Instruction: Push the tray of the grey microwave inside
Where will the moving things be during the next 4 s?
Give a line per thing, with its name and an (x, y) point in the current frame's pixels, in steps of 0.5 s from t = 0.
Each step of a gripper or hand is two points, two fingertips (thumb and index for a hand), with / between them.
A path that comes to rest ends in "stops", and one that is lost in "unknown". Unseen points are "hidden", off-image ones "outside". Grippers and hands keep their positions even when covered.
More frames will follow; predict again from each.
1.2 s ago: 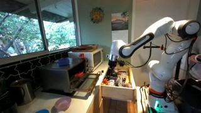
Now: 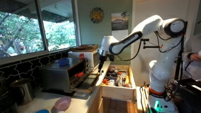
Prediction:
metal oven tray: (78, 79) (78, 79) (78, 79) (78, 79) (76, 79) (73, 78) (69, 77) stops
red toy: (79, 75) (79, 75) (79, 75) (79, 75) (78, 75) (74, 75) (70, 74) stops
human hand on the left: (197, 55)/(200, 59) (193, 62)/(197, 66) (192, 63)/(195, 67) (191, 59)/(195, 63) (190, 62)/(194, 66) (191, 64)/(194, 68) (189, 64)/(193, 68) (190, 61)/(193, 65) (192, 50)/(196, 54)
gripper: (101, 68)/(99, 72) (99, 67)/(97, 71) (97, 70)/(95, 74) (96, 72)/(93, 75) (91, 74)/(88, 77) (85, 74)/(82, 77) (81, 73)/(77, 76) (79, 72)/(75, 76) (81, 72)/(77, 75)

